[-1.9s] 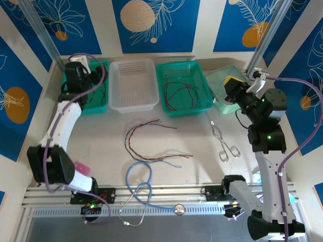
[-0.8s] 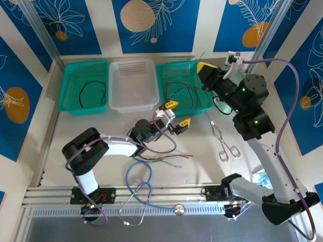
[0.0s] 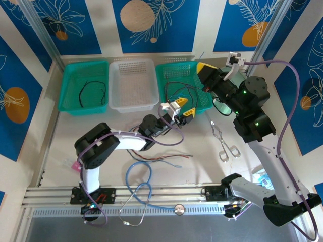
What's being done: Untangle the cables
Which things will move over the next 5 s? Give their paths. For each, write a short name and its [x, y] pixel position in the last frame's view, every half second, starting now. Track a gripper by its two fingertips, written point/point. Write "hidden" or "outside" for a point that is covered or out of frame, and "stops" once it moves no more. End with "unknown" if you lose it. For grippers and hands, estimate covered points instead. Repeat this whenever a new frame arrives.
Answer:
thin blue wire: [190, 85] [191, 85] [200, 80] [204, 77] [183, 68] [167, 72] [155, 79] [142, 86] [136, 95] [133, 99] [132, 99]
robot's left gripper: [187, 101]/[194, 109] [195, 101]/[195, 101] [186, 110]/[186, 110] [180, 109]/[180, 109] [161, 92]/[174, 99] [136, 106]/[152, 115] [120, 117]/[137, 124] [110, 123]/[128, 128] [103, 127]/[123, 130] [102, 127]/[122, 129] [115, 131]/[133, 136]
robot's right gripper: [199, 64]/[199, 64] [200, 64]/[200, 64] [216, 51]/[216, 51] [225, 51]/[226, 51] [200, 37]/[200, 37] [171, 15]/[171, 15] [145, 18]/[145, 18] [136, 59]/[136, 59] [130, 86]/[130, 86] [129, 78]/[138, 79] [161, 84]/[172, 86]

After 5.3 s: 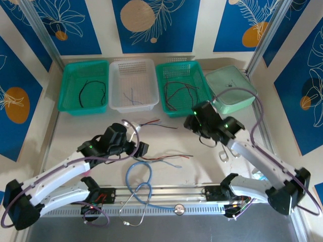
thin red wire: [149, 144] [149, 144] [149, 144] [149, 144] [149, 144] [149, 144] [150, 144] [155, 137] [158, 132] [157, 130] [155, 129]
thin black wire: [151, 144] [151, 144] [151, 144] [151, 144] [151, 144] [151, 144] [151, 144] [156, 137] [158, 131] [156, 129] [155, 128]
robot's left gripper: [133, 137]/[147, 145] [161, 141]/[170, 150] [181, 148]/[187, 156] [185, 151]/[190, 157] [189, 153]/[193, 159] [190, 153]/[192, 157] [190, 152]/[190, 152] [192, 126]/[192, 126] [184, 111]/[184, 111] [180, 111]/[180, 111] [175, 108]/[175, 108]
robot's right gripper: [189, 122]/[199, 127] [208, 133]/[215, 140] [214, 132]/[221, 140] [218, 132]/[225, 139] [222, 131]/[227, 140] [223, 131]/[228, 139] [224, 130]/[229, 138] [224, 124]/[229, 132] [212, 120]/[216, 126] [182, 122]/[188, 126] [173, 113]/[178, 115]

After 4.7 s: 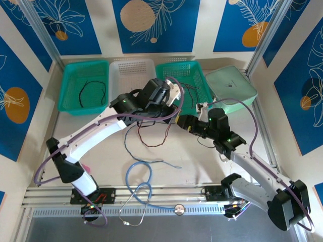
thin red wire: [156, 130] [155, 129] [154, 129] [155, 128] [156, 128] [156, 128] [156, 128] [160, 125] [169, 115] [188, 103] [193, 81]
thin black wire: [155, 129] [154, 128] [154, 128] [155, 127] [155, 127] [156, 127] [156, 128] [157, 124] [159, 115] [168, 102] [151, 79]
robot's left gripper: [177, 110]/[177, 110] [174, 107]/[174, 107] [172, 107]/[172, 107] [168, 108]/[169, 108] [165, 110]/[174, 114] [169, 109]/[175, 112] [174, 105]/[178, 106] [172, 101]/[172, 101] [156, 83]/[156, 83] [129, 73]/[129, 73] [108, 61]/[108, 61]
robot's right gripper: [177, 119]/[182, 122] [171, 114]/[177, 116] [167, 114]/[172, 116] [168, 112]/[168, 112] [170, 111]/[170, 111] [171, 112]/[171, 112] [171, 113]/[171, 113] [176, 112]/[176, 112] [189, 94]/[189, 94] [212, 80]/[212, 80] [238, 67]/[238, 67]

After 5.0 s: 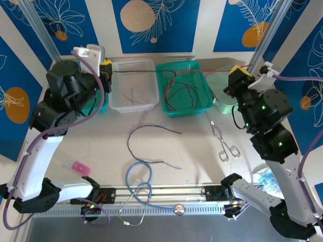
thin red wire: [193, 81] [215, 69] [220, 79] [230, 88] [286, 118] [272, 118] [251, 110] [251, 107] [254, 104] [257, 101] [252, 97]
thin black wire: [151, 79] [146, 66] [132, 74] [124, 77] [90, 87] [79, 76] [83, 73] [89, 81] [92, 89] [91, 92] [91, 92]
robot's left gripper: [108, 62]/[109, 62] [90, 49]/[90, 49] [68, 52]/[68, 51] [48, 52]/[48, 52] [39, 57]/[39, 57] [29, 27]/[29, 27] outside [52, 44]/[52, 44] [76, 74]/[76, 74] [73, 74]/[73, 74] [91, 89]/[91, 89]
robot's right gripper: [237, 67]/[237, 67] [260, 61]/[260, 61] [289, 72]/[289, 72] [308, 85]/[308, 85] [315, 89]/[315, 89] [304, 88]/[304, 88] [296, 84]/[296, 84] [294, 82]/[294, 82] [291, 75]/[291, 75] [289, 73]/[289, 73] [285, 67]/[285, 67]

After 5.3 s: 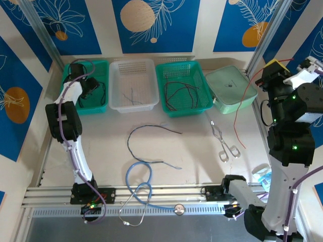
thin red wire: [251, 96] [227, 72] [203, 48] [194, 61] [179, 93] stops
robot's left gripper: [87, 93]/[95, 86] [70, 75]/[84, 66] [111, 90]/[127, 87] [118, 108]/[134, 106] [117, 117]/[133, 115] [118, 122]/[133, 119] [117, 124]/[132, 122] [118, 131]/[133, 129] [123, 137]/[138, 138] [121, 144]/[136, 146] [116, 145]/[132, 146]
robot's right gripper: [275, 61]/[275, 61] [252, 33]/[252, 33] outside [205, 11]/[205, 11] [190, 77]/[190, 77] [186, 95]/[188, 95] [184, 79]/[196, 82] [188, 92]/[205, 96] [185, 135]/[200, 140] [178, 147]/[188, 153] [174, 161]/[180, 168]

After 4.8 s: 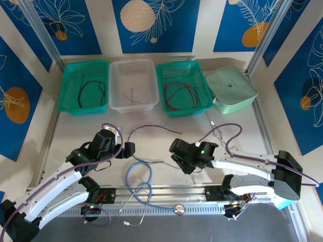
thin blue wire: [147, 147] [147, 147] [147, 147] [147, 147] [148, 145] [149, 143] [153, 133] [149, 129] stops
thin black wire: [147, 141] [147, 141] [147, 141] [147, 141] [148, 140] [148, 139] [152, 132] [151, 129] stops
robot's left gripper: [118, 145]/[133, 146] [116, 146]/[132, 147] [117, 146]/[132, 147] [117, 146]/[132, 147] [116, 144]/[131, 146] [122, 142]/[136, 144] [139, 131]/[150, 136] [153, 119]/[161, 124] [159, 119]/[160, 119] [158, 116]/[158, 116] [158, 114]/[158, 114]
robot's right gripper: [176, 158]/[182, 165] [174, 162]/[179, 169] [175, 164]/[180, 171] [177, 165]/[180, 170] [177, 167]/[177, 167] [178, 147]/[178, 147] [181, 125]/[182, 125] [167, 116]/[167, 116] [161, 113]/[162, 113] [173, 107]/[179, 108] [165, 122]/[171, 122]

